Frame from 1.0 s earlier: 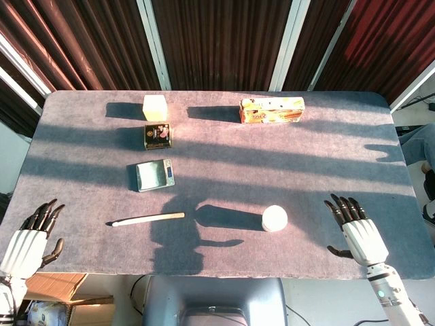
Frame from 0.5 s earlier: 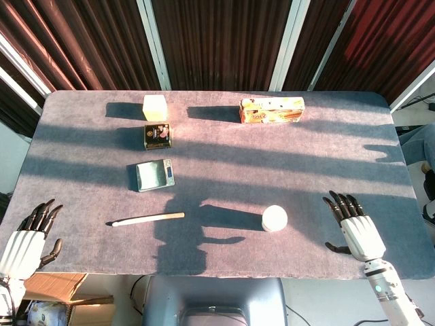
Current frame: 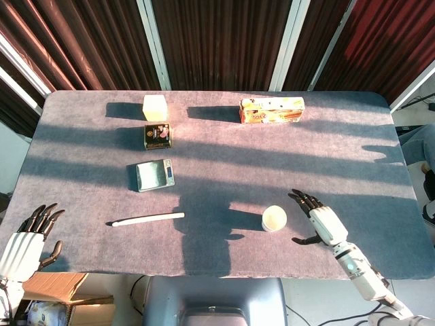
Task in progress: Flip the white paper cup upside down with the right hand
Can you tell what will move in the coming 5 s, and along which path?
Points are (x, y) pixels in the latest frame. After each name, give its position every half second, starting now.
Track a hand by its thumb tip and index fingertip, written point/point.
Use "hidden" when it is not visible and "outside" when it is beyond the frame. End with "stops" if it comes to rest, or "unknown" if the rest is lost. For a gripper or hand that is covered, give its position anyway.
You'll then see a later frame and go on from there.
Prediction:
white paper cup: (275, 219) (275, 219) (279, 216) (287, 213) (289, 213) (284, 214) (285, 211) (288, 202) (289, 194) (282, 198) (278, 204)
right robot hand: (292, 239)/(288, 194) (273, 233)/(267, 198) (277, 226)/(274, 204) (288, 222)/(281, 200) (292, 223)/(279, 197) (293, 222)/(277, 189) (295, 218)/(284, 196) (300, 210)/(286, 188) (302, 205)/(286, 180) (300, 205)/(285, 176) (300, 212)/(287, 177)

